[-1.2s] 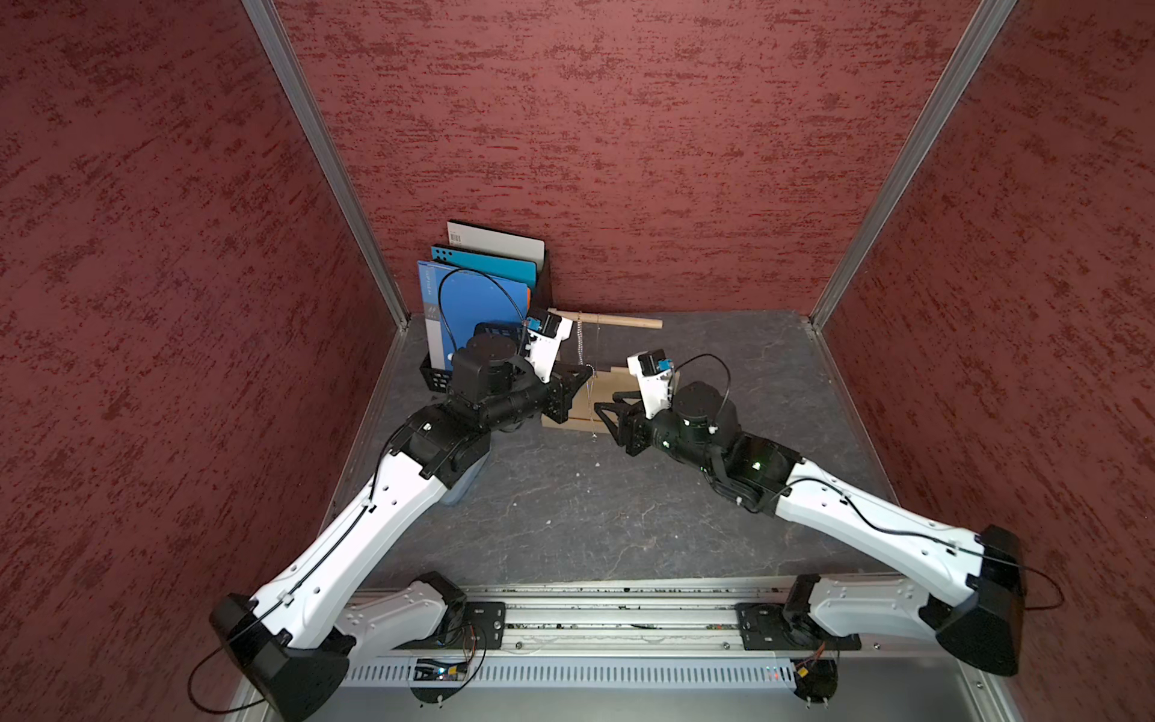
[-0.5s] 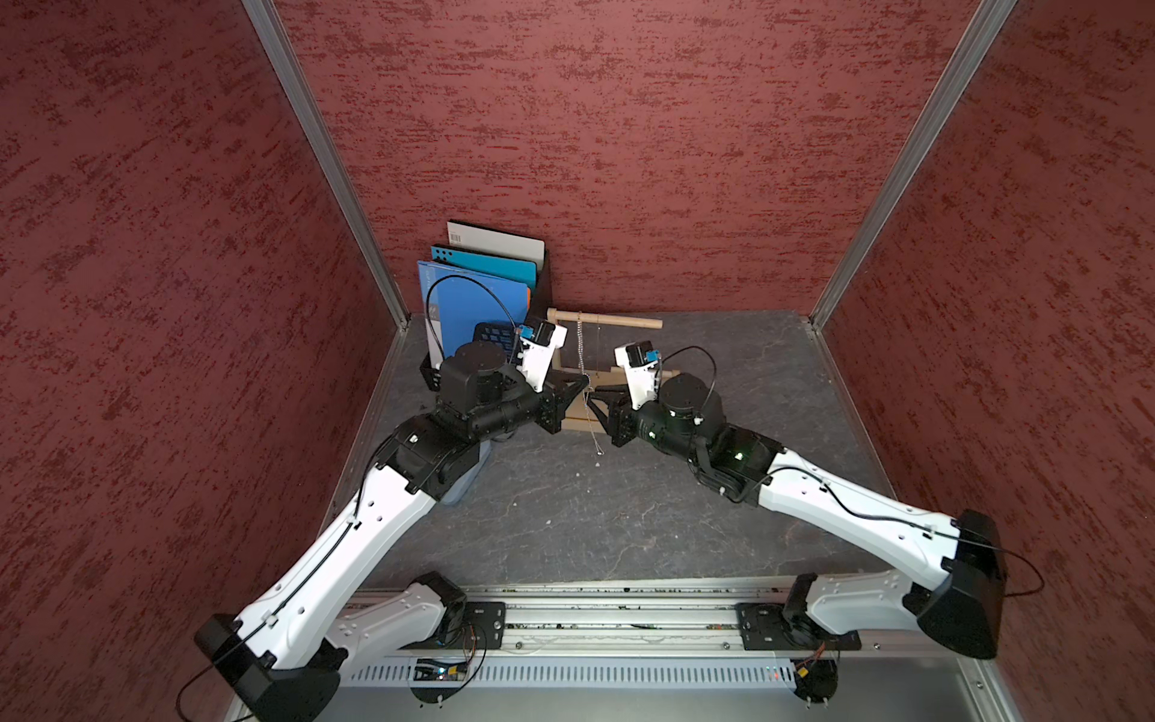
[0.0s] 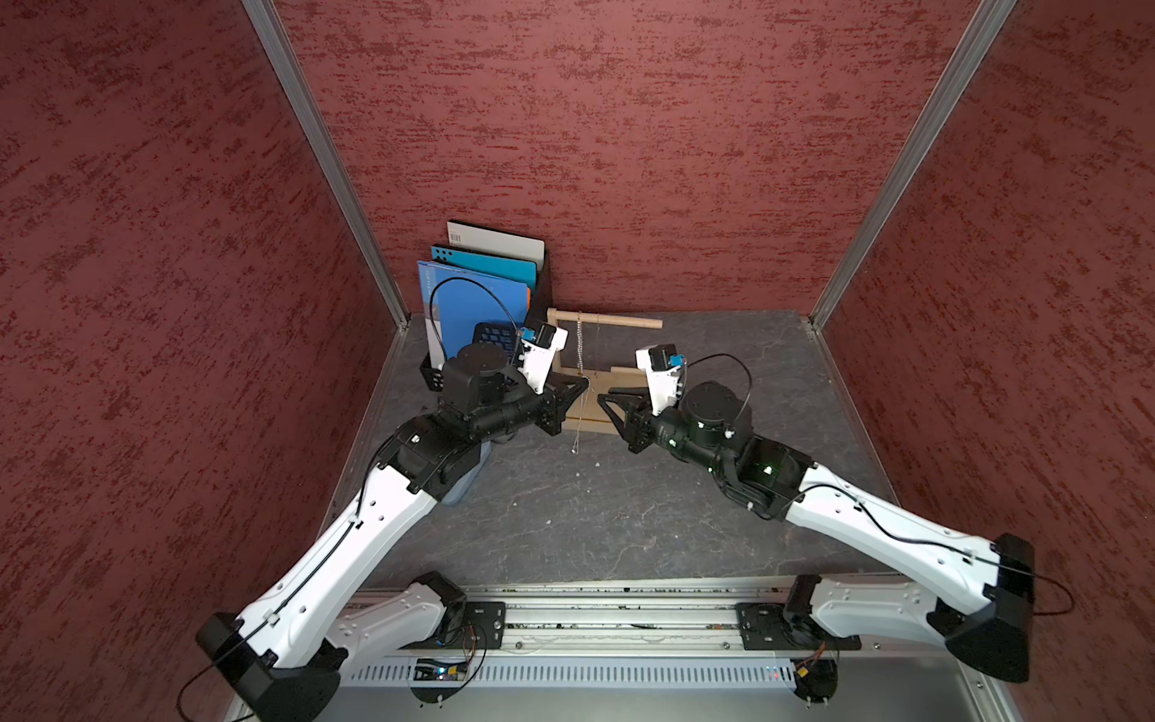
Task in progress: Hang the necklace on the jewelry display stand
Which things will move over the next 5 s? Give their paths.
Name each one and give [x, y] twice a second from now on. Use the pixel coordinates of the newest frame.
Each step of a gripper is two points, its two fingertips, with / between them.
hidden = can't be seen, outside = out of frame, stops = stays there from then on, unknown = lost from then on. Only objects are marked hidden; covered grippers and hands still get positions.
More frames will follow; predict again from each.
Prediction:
thin chain necklace with pendant: [579, 417] [585, 417] [592, 417] [576, 415] [615, 384] [643, 349] [654, 329] [652, 327] [635, 334] [625, 339] [628, 339]
robot's left gripper: [587, 382]/[587, 382] [587, 383]/[587, 383] [582, 381]/[583, 381] [574, 380]/[574, 380] [596, 370]/[596, 370] [638, 325]/[638, 325] [663, 302]/[663, 302] [658, 301]/[658, 301] [638, 320]/[638, 320] [625, 320]/[625, 320] [623, 327]/[623, 327]
robot's right gripper: [599, 399]/[609, 394] [580, 394]/[587, 390] [580, 396]/[589, 392] [593, 394]/[594, 393] [633, 352]/[634, 351] [662, 302]/[663, 302] [681, 283]/[682, 283] [673, 279]/[673, 279] [649, 295]/[649, 295] [637, 298]/[638, 298] [637, 301]/[637, 300]

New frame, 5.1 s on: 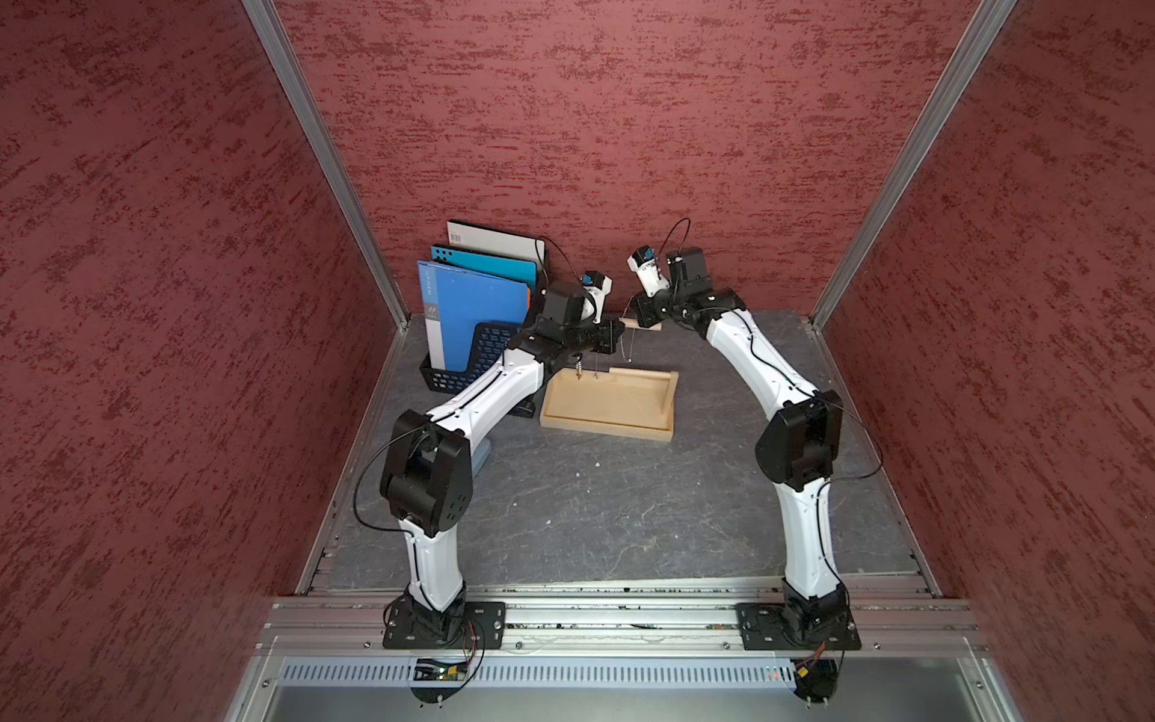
thin chain necklace with pendant: [628, 339] [626, 363] [618, 355] stops
robot's left gripper: [623, 327]/[624, 327] [629, 342]/[629, 342] [626, 341]/[632, 342] [619, 339]/[630, 340] [614, 342]/[628, 345] [615, 348]/[630, 350] [589, 321]/[609, 327] [467, 388]/[515, 390] [451, 442]/[497, 441] [454, 423]/[498, 423] [451, 405]/[493, 403]
robot's right gripper: [637, 301]/[637, 300] [648, 298]/[654, 294] [652, 299]/[659, 295] [662, 292]/[669, 288] [669, 291]/[677, 288] [671, 296]/[680, 294] [699, 328]/[721, 326] [735, 398]/[785, 402] [728, 428]/[774, 428] [734, 405]/[780, 406] [743, 402]/[786, 407]

